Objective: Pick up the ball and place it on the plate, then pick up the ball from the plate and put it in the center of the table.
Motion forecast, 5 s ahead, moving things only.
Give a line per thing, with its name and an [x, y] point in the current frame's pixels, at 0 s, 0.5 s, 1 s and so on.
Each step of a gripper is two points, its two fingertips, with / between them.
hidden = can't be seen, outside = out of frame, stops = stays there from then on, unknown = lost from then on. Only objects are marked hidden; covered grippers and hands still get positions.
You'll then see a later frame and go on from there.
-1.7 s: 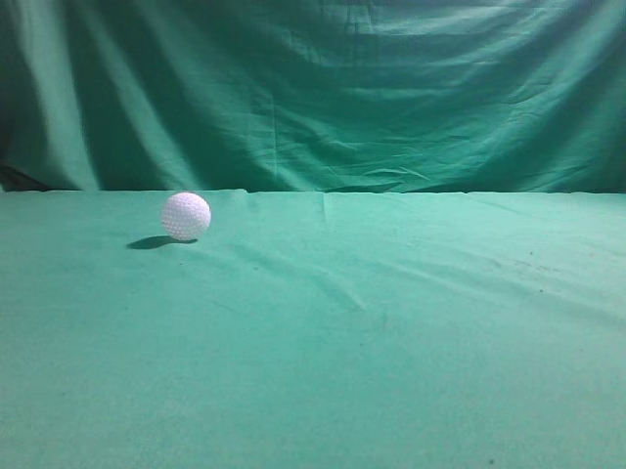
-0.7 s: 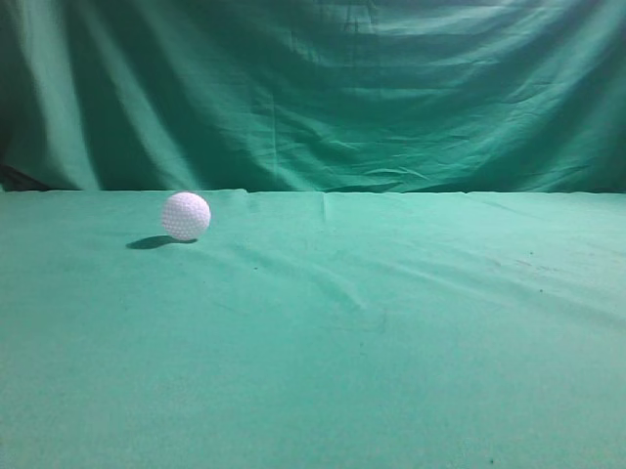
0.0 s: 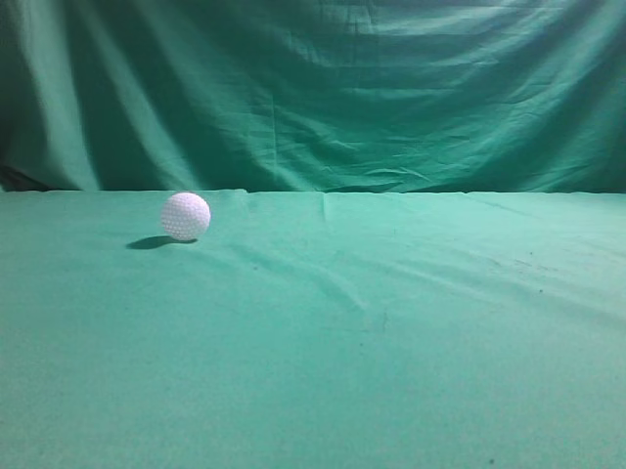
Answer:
white dimpled ball: [185, 216] [185, 216] [185, 216] [185, 216] [185, 216] [185, 216] [159, 179] [126, 133] [101, 98] hidden hidden
left gripper: outside outside outside [128, 84]/[147, 78] [146, 150]/[194, 151] [160, 206]/[222, 211] [139, 184]/[197, 187] [109, 146]/[161, 145] [86, 117]/[133, 112] outside outside

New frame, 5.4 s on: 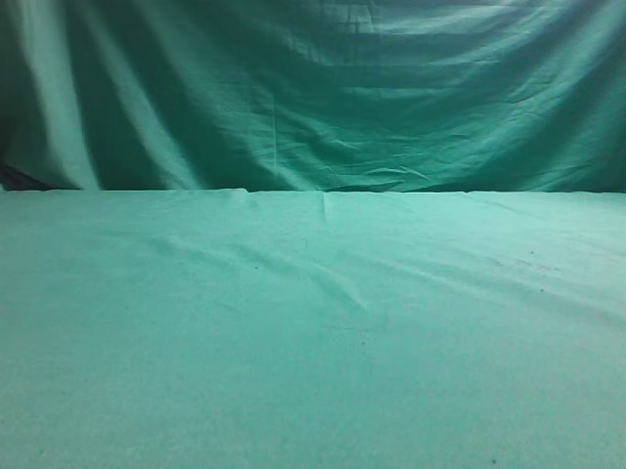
white dimpled ball: hidden hidden hidden hidden hidden [273, 273] [462, 268] [544, 263] [515, 261] [500, 260] [498, 259]
right gripper: outside outside outside outside outside outside outside outside [552, 157]/[601, 158] [506, 182]/[582, 181] [419, 230]/[548, 226]

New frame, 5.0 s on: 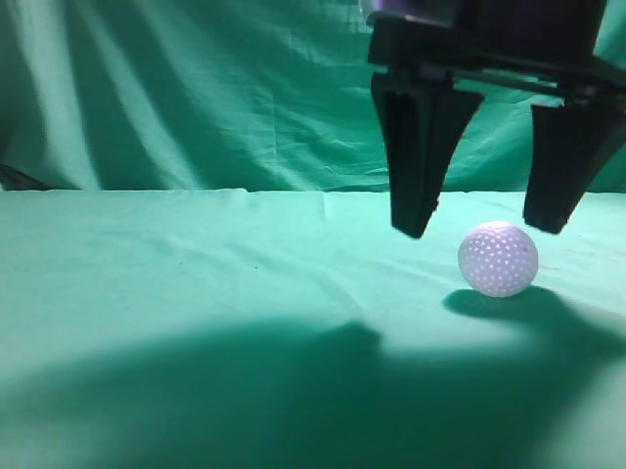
white dimpled ball: [498, 259] [504, 259] [487, 213] [417, 187] [325, 199] [233, 210] [216, 215] stops
right gripper: [412, 234]/[545, 230] [442, 281]/[537, 269] [444, 233]/[511, 221] [378, 204]/[442, 195] [289, 214]/[349, 208] [201, 224]/[255, 220] outside outside outside outside outside

